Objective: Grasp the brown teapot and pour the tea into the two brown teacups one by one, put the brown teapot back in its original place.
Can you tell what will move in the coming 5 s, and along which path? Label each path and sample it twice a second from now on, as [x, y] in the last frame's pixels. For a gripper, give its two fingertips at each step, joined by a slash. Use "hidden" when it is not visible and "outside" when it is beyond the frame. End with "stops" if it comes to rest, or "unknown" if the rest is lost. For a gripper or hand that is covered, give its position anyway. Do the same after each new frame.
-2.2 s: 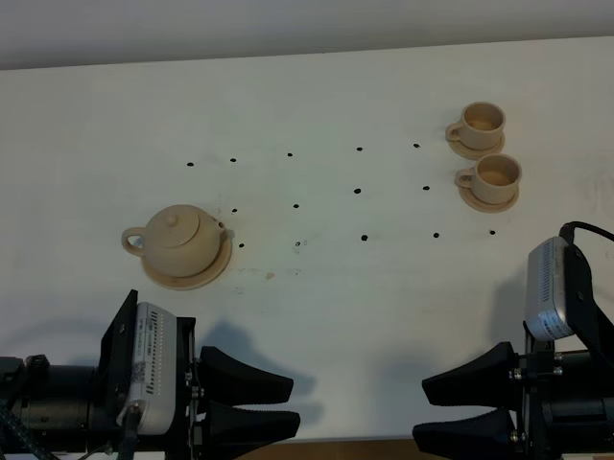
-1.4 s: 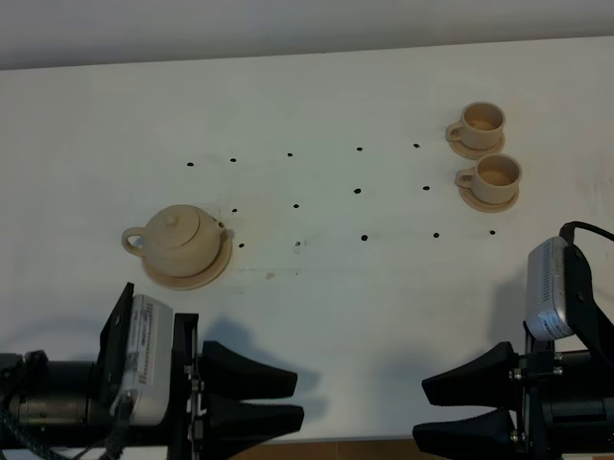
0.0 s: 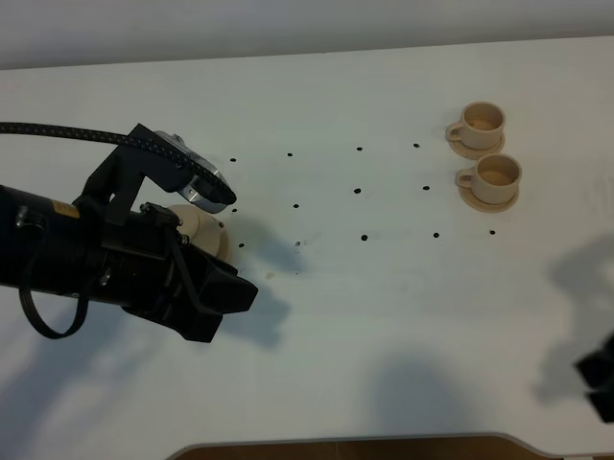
left gripper: [256, 294]/[237, 273] [256, 289]/[237, 269] [256, 287]/[237, 266] [256, 283]/[237, 263] [251, 264]/[232, 245] [222, 238]/[201, 220] [173, 239]/[157, 219] [136, 239]/[131, 217] [128, 250]/[128, 227] [137, 259]/[139, 238] [139, 265]/[134, 247]

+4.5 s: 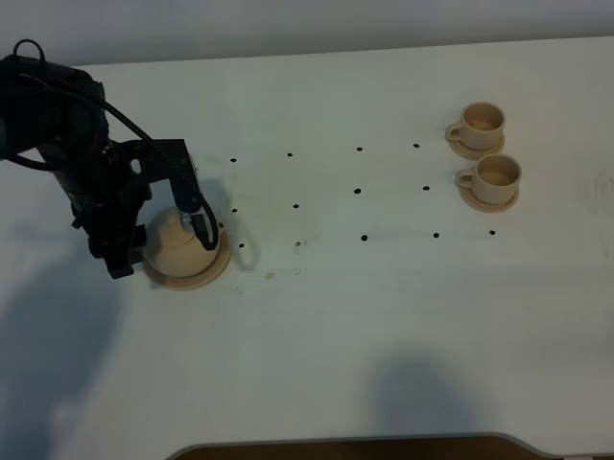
left gripper: [137, 259]/[139, 238] [139, 265]/[135, 247] [141, 270]/[130, 255] [142, 272]/[132, 262] [141, 272]/[132, 264] [141, 273]/[127, 259] [141, 272]/[123, 256] [142, 278]/[124, 262] [143, 279]/[126, 264] [146, 279]/[133, 267] [144, 269]/[132, 258]

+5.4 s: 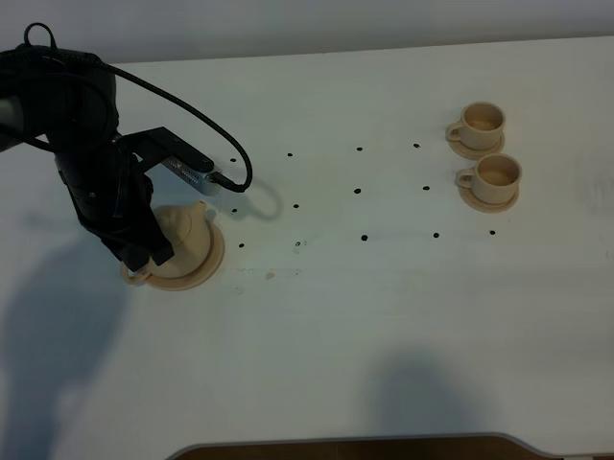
brown teapot: [171, 242] [171, 242] [171, 242] [171, 242] [177, 232] [186, 215] [196, 198] [238, 166] [298, 125] [317, 90] [332, 83]
left gripper: [141, 266]/[128, 255] [141, 274]/[129, 263] [142, 273]/[131, 263] [143, 272]/[133, 263] [149, 261]/[139, 253] [158, 245]/[149, 237] [167, 230]/[158, 222] [208, 199]/[200, 191] [267, 159]/[259, 151] [285, 124]/[277, 116] [299, 113]/[292, 104]

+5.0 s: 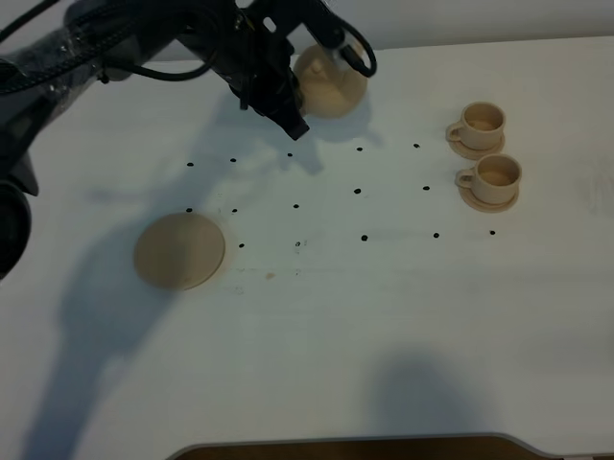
brown teapot: [328, 81] [378, 96] [388, 77] [398, 93] [410, 84] [409, 77] [406, 73] [419, 75] [432, 76] [438, 74] [442, 77]
left gripper: [296, 112]/[288, 103] [344, 123]/[338, 115] [354, 102]/[348, 94] [362, 112]/[358, 102] [376, 101]/[373, 91] [375, 94]/[372, 84] [373, 89]/[371, 79] [387, 86]/[385, 76] [399, 82]/[398, 72] [406, 77]/[406, 68] [411, 76]/[413, 66]

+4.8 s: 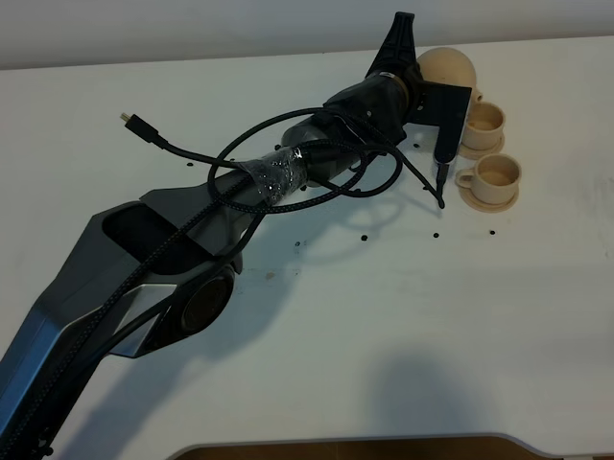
brown teapot: [442, 80] [441, 73] [447, 74] [451, 71] [455, 69] [455, 66] [455, 64] [456, 62] [458, 60] [455, 59] [449, 55]
left gripper: [412, 79]/[413, 69] [411, 70]/[413, 60] [417, 69]/[419, 60] [421, 65]/[424, 56] [425, 59]/[429, 50] [425, 55]/[430, 47] [426, 52]/[431, 44] [427, 48]/[433, 41] [429, 46]/[434, 38] [426, 44]/[432, 37] [420, 41]/[426, 33]

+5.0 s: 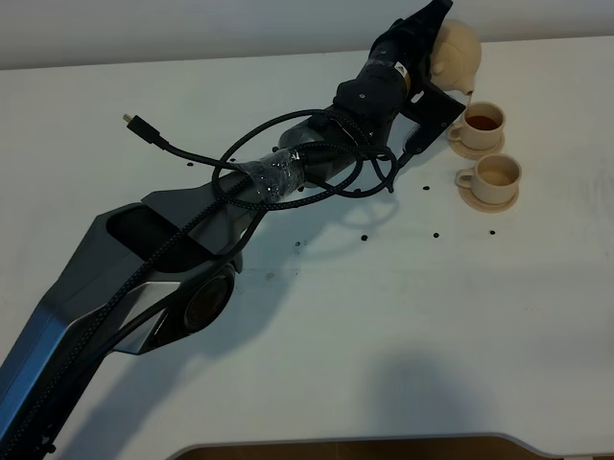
brown teapot: [448, 55] [450, 56] [452, 58] [454, 58] [457, 60] [458, 60] [454, 60] [432, 53] [414, 71] [416, 129] [414, 139]
left gripper: [419, 40]/[425, 33] [422, 41]/[428, 33] [424, 41]/[431, 34] [426, 40]/[433, 34] [430, 41]/[436, 34] [430, 41]/[436, 34] [424, 47]/[430, 40] [400, 55]/[401, 46] [381, 89]/[377, 80] [385, 156]/[378, 147] [383, 165]/[376, 156]

